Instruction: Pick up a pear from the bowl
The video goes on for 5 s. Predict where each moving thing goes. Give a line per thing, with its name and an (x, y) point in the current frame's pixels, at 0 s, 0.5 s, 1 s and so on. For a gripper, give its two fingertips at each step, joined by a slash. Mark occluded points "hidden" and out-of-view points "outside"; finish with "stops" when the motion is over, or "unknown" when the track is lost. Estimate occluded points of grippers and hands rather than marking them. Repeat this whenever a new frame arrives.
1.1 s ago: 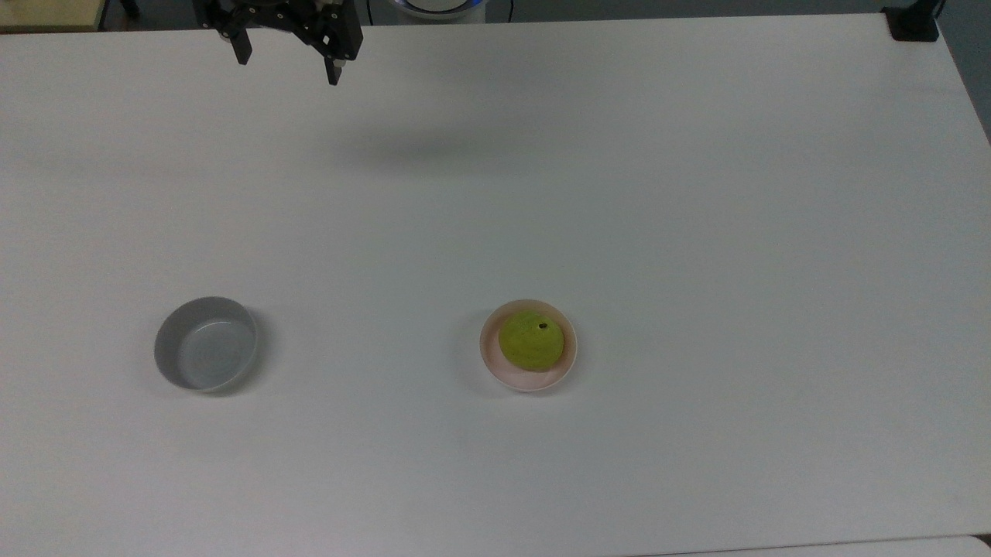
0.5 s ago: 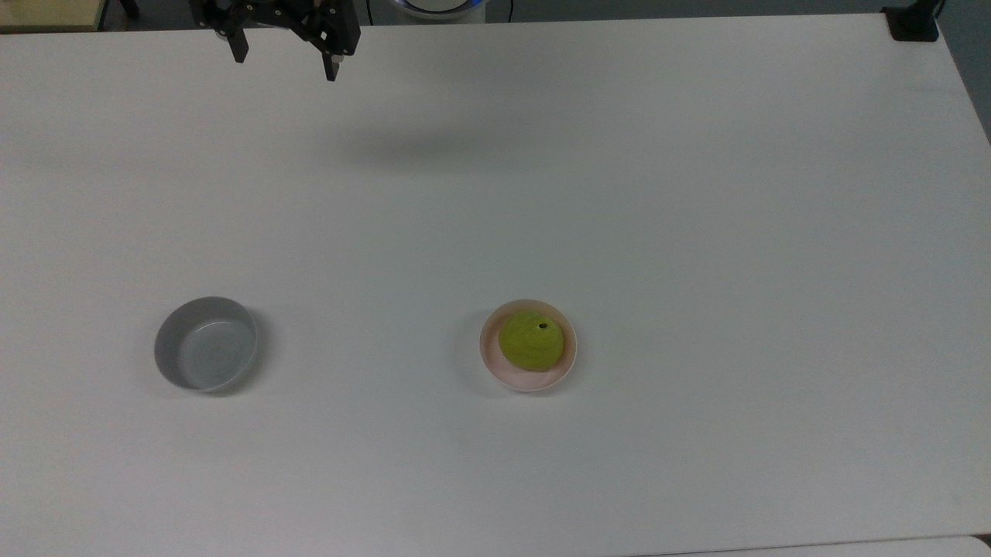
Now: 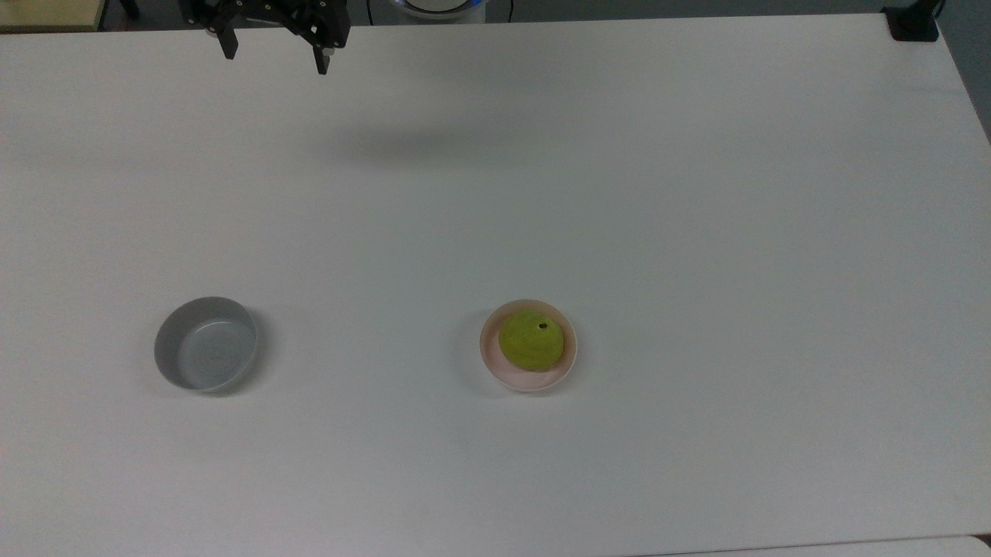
green pear: (531, 340) (531, 340) (531, 340) (531, 340) (531, 340) (531, 340) (531, 340) (531, 341) (530, 343) (528, 328) (514, 306)
black robot gripper: (229, 57)/(322, 73) (238, 62)/(331, 75) (306, 105)/(401, 108) (406, 217)/(501, 208) (465, 278)/(556, 268) (499, 319)/(579, 310) (500, 337)/(572, 328) (502, 341)/(565, 332) (503, 343)/(561, 334) (499, 329)/(561, 319) (481, 306)/(551, 297)

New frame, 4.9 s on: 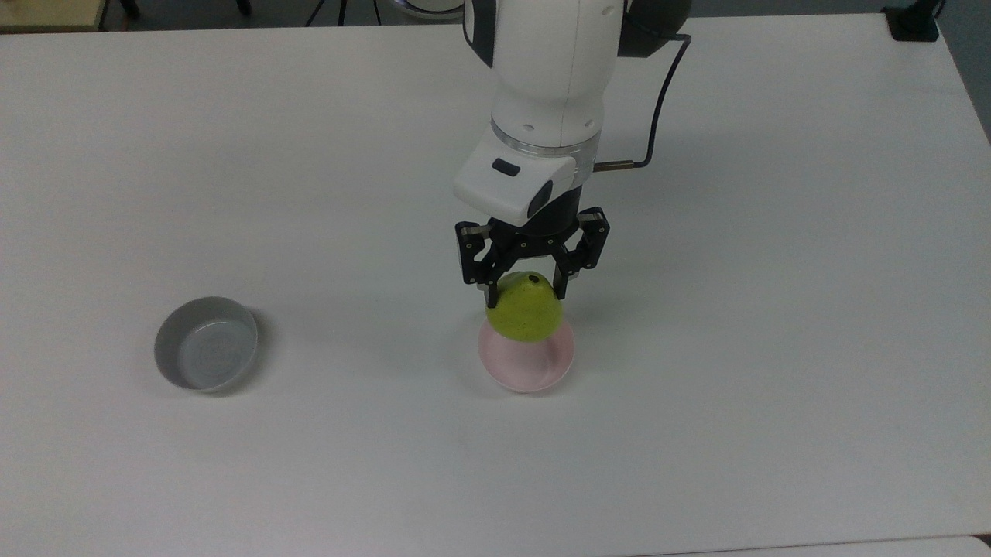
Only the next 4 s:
green pear: (523, 306) (444, 278) (356, 232) (359, 225) (372, 249) (376, 261) stops
black robot gripper: (491, 306)/(561, 297) (408, 277)/(479, 270) (318, 231)/(389, 224) (324, 227)/(388, 217) (341, 249)/(399, 240) (344, 260)/(406, 250) (333, 253)/(410, 242) (319, 182)/(404, 186) (300, 62)/(393, 70)

